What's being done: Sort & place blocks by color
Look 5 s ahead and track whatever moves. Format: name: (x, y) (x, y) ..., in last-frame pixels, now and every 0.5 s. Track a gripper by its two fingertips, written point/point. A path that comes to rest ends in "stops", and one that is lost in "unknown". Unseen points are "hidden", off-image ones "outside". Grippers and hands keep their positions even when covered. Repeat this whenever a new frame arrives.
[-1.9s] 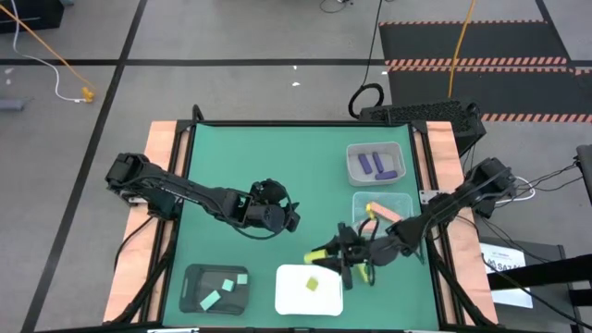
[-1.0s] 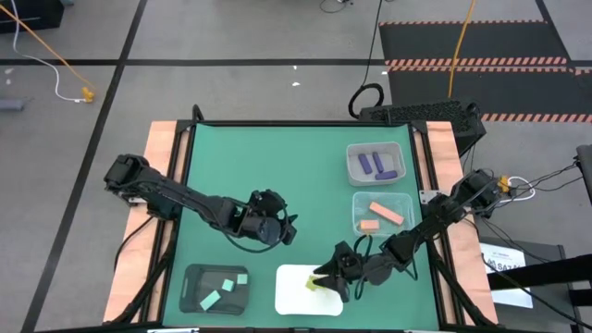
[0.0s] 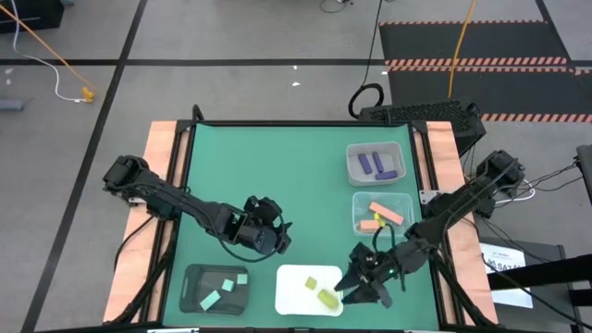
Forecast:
yellow-green arch block: hidden hidden (365, 271) hidden hidden hidden (338, 246) (324, 229) (320, 223) (316, 249) (313, 272)
robot's right gripper: (343, 301)/(337, 291) (335, 266)/(331, 253) (362, 260)/(369, 253) (362, 274)/(373, 268) (356, 277)/(366, 272) (361, 275)/(362, 275) (347, 263)/(348, 262) (319, 230)/(320, 228) (319, 221)/(319, 220) (315, 260)/(314, 258) (313, 283)/(313, 282)

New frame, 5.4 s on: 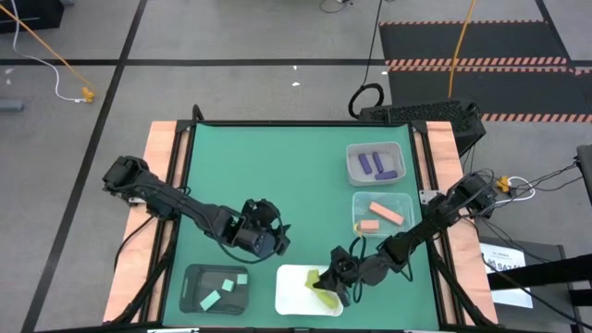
robot's left gripper: (281, 215)/(290, 225) (280, 218)/(290, 228) (285, 214)/(293, 226) (279, 179)/(288, 191) (247, 154)/(257, 166) (206, 131)/(218, 141) (201, 135)/(213, 144) (226, 151)/(237, 159) (232, 164)/(241, 169) (227, 173)/(235, 175) (223, 175)/(232, 177)
robot's right gripper: (313, 286)/(313, 284) (312, 291)/(312, 281) (323, 273)/(321, 259) (342, 234)/(342, 218) (349, 204)/(350, 190) (350, 189)/(351, 178) (352, 186)/(354, 175) (353, 189)/(355, 179) stops

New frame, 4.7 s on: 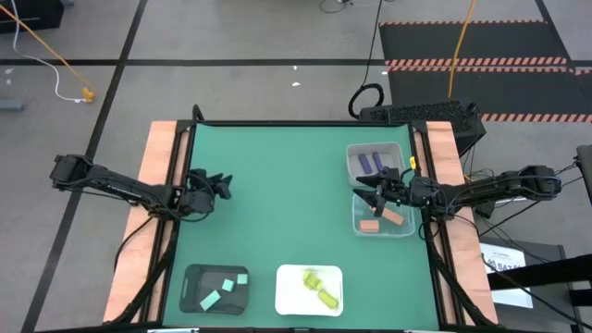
robot's left gripper: (225, 175)/(233, 176) (223, 174)/(232, 178) (223, 174)/(233, 178) (224, 169)/(232, 172) (212, 153)/(219, 152) (197, 141)/(202, 138) (186, 136)/(189, 131) stops
robot's right gripper: (353, 190)/(355, 180) (356, 187)/(358, 177) (370, 178)/(369, 168) (388, 170)/(384, 160) (407, 148)/(404, 139) (426, 125)/(429, 120) (449, 113)/(456, 112) (455, 112)/(462, 112) stops

